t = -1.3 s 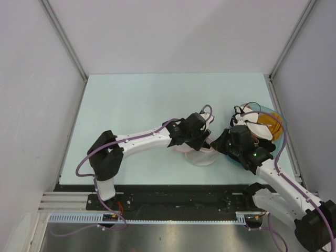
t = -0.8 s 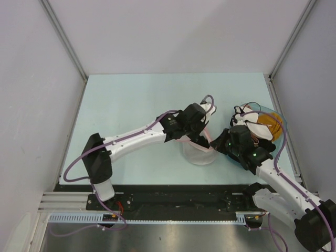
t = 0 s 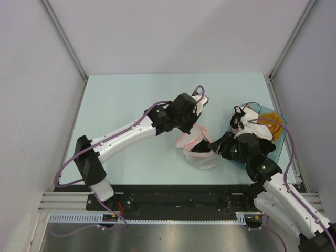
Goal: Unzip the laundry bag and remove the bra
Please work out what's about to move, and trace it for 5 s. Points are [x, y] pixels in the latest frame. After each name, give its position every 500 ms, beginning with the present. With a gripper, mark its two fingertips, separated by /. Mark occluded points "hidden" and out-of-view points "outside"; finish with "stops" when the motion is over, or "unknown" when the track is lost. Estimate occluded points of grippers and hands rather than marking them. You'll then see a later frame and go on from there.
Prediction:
white mesh laundry bag with pink trim: [198, 148] [197, 146] [193, 145] [187, 144] [183, 145] [186, 145] [188, 145] [190, 144] [192, 138] [192, 135] [190, 133]
black bra: [201, 149] [199, 147] [197, 145] [195, 144] [192, 143] [195, 144] [193, 143] [191, 141] [192, 131] [190, 130] [187, 131]
robot's left gripper: [192, 126]/[192, 126] [189, 124]/[189, 124] [184, 123]/[184, 123] [182, 134]/[182, 134] [179, 136]/[179, 136] [173, 131]/[173, 131] [174, 141]/[174, 141] [173, 139]/[173, 139] [173, 140]/[173, 140] [174, 139]/[174, 139] [172, 137]/[172, 137]
robot's right gripper: [209, 145]/[215, 148] [196, 135]/[200, 136] [195, 143]/[203, 145] [196, 142]/[207, 144] [191, 142]/[191, 142] [193, 138]/[193, 138] [183, 147]/[183, 147] [190, 139]/[190, 139] [194, 127]/[194, 127] [195, 122]/[195, 122] [192, 121]/[192, 121]

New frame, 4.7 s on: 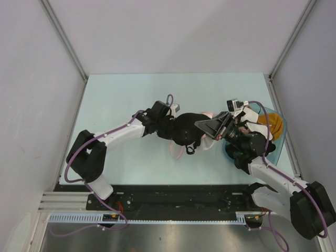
white mesh laundry bag with pink trim: [192, 134] [189, 132] [186, 133] [189, 134] [192, 141] [187, 144] [165, 107] [149, 103] [145, 110] stops
black bra: [190, 130] [185, 132] [191, 147] [192, 150] [195, 136] [219, 123] [251, 111] [261, 127] [259, 124] [258, 123] [258, 121]
robot's left gripper: [175, 138]/[175, 138] [170, 131]/[170, 131] [167, 123]/[167, 123] [166, 127]/[166, 127] [165, 127]/[165, 127] [164, 130]/[164, 130] [146, 89]/[146, 89] [127, 99]/[127, 99] [117, 102]/[130, 99] [110, 97]/[124, 94] [109, 100]/[124, 97]
robot's right gripper: [195, 121]/[195, 121] [189, 125]/[189, 125] [187, 134]/[194, 136] [194, 143]/[194, 143] [203, 118]/[203, 118] [224, 99]/[224, 99] [262, 83]/[262, 83] [264, 114]/[264, 114] [251, 120]/[251, 120] [246, 120]/[250, 123] [253, 104]/[263, 113]

